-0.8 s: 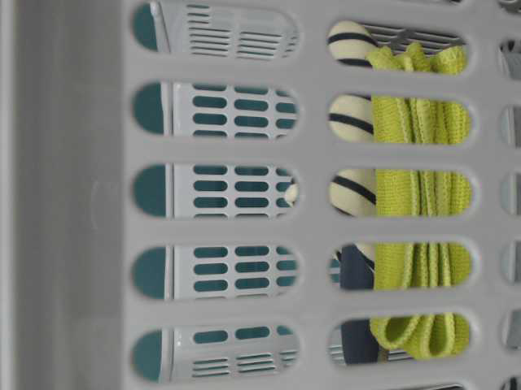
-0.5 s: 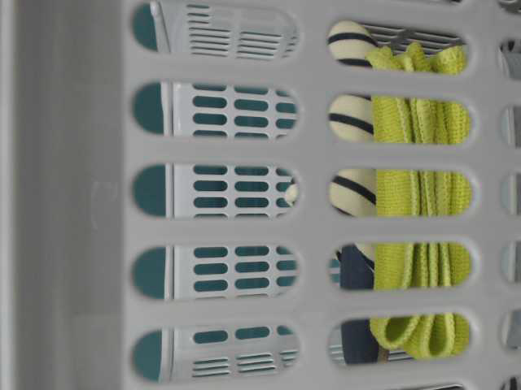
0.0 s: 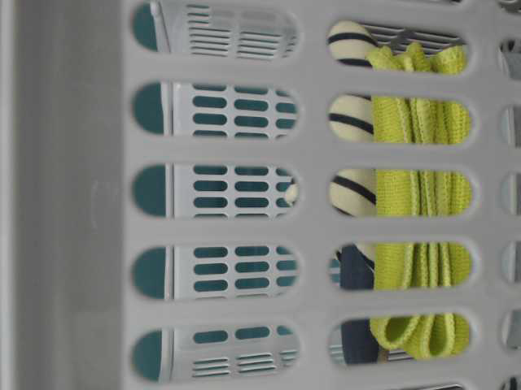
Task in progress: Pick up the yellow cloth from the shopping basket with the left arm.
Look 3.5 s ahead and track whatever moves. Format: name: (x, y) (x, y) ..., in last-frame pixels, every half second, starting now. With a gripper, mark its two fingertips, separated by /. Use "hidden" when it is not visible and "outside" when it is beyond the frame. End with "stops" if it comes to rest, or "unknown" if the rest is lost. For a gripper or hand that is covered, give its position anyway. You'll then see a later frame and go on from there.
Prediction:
yellow cloth: (422, 202) (422, 202) (422, 202) (422, 202) (424, 203) (405, 207) (310, 217) (256, 223)
robot gripper: outside (198, 234)/(198, 253) (418, 185)/(421, 200) (375, 163)/(373, 177) (436, 187)/(434, 201) (461, 206)/(458, 220) (350, 205)/(347, 220) (287, 205)/(283, 221)

